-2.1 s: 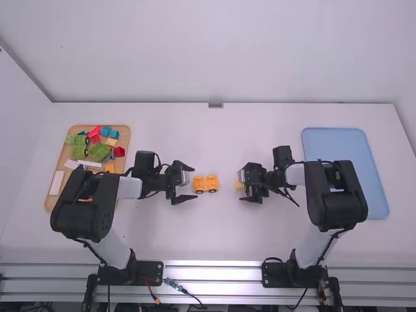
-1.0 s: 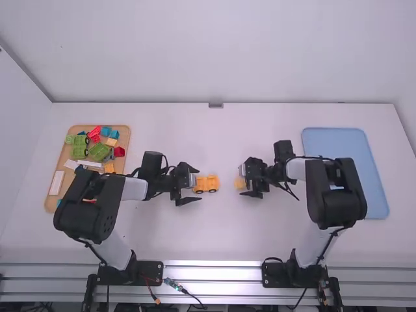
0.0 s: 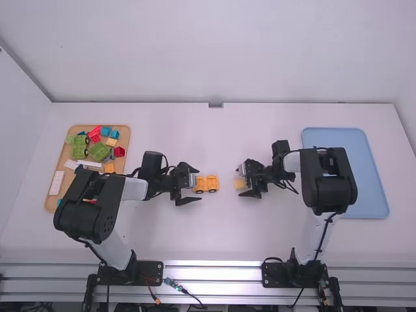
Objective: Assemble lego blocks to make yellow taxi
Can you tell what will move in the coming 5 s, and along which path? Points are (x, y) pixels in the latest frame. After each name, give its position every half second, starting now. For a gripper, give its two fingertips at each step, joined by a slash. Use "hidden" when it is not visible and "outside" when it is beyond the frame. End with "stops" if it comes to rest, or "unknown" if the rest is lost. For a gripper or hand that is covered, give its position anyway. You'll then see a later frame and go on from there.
robot's right gripper: (239, 194)/(236, 171) (239, 191)/(238, 175) (240, 191)/(239, 178) stops

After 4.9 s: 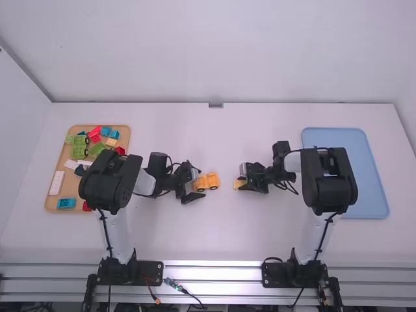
pale yellow brick: (240, 185) (240, 185) (240, 185) (240, 185) (239, 184) (239, 181) (225, 180) (215, 179) stops
robot's right gripper: (239, 187)/(238, 180) (239, 187)/(238, 180) (239, 187)/(238, 180) (239, 187)/(238, 180) (239, 186)/(238, 179) (239, 185)/(238, 178) (225, 183)/(223, 176) (215, 182)/(214, 175) stops

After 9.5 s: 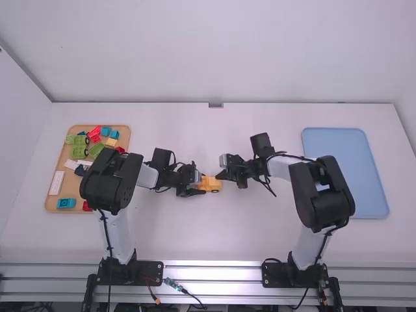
robot's left gripper: (205, 177)/(205, 191) (205, 177)/(205, 191) (205, 177)/(205, 192) (205, 177)/(206, 192) (205, 177)/(205, 191) (205, 178)/(205, 192) (206, 179)/(206, 193) (206, 175)/(206, 197) (200, 175)/(201, 197) (174, 153)/(178, 174) (123, 122)/(147, 132)
robot's right gripper: (216, 178)/(216, 178) (212, 181)/(212, 181) (212, 180)/(212, 180) (211, 181)/(211, 181) (211, 180)/(211, 180) (211, 181)/(211, 181) (219, 173)/(219, 163) (233, 172)/(241, 150) (235, 172)/(244, 150) stops

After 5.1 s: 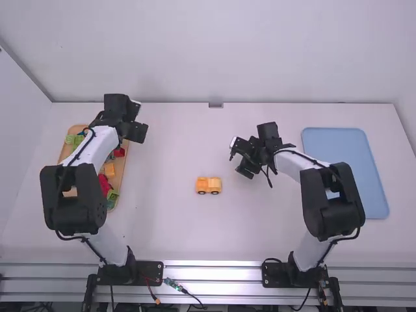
robot's left gripper: (115, 124)/(140, 131) (82, 130)/(106, 119) (87, 125)/(107, 109) (101, 135)/(118, 119) (105, 137)/(119, 119) (107, 135)/(117, 122) (108, 144)/(118, 131) (109, 145)/(120, 131) (109, 146)/(120, 132) (107, 150)/(118, 136) (105, 146)/(116, 133)
robot's right gripper: (237, 169)/(246, 147) (234, 168)/(243, 146) (236, 168)/(245, 146) (236, 166)/(246, 144) (236, 161)/(245, 139) stops

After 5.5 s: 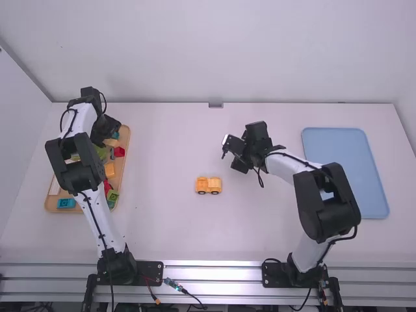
pale yellow brick: (111, 142) (111, 142) (111, 142) (111, 142) (111, 143) (111, 143) (110, 144) (109, 144) (109, 136) (137, 135) (165, 134)
robot's left gripper: (104, 145)/(116, 131) (106, 148)/(117, 135) (107, 149)/(117, 137) (108, 150)/(117, 137) (109, 149)/(116, 139) (110, 148)/(115, 140) (109, 147)/(112, 142) (109, 148)/(112, 142) (108, 139)/(111, 134) (135, 135)/(139, 130) (160, 137)/(164, 132)

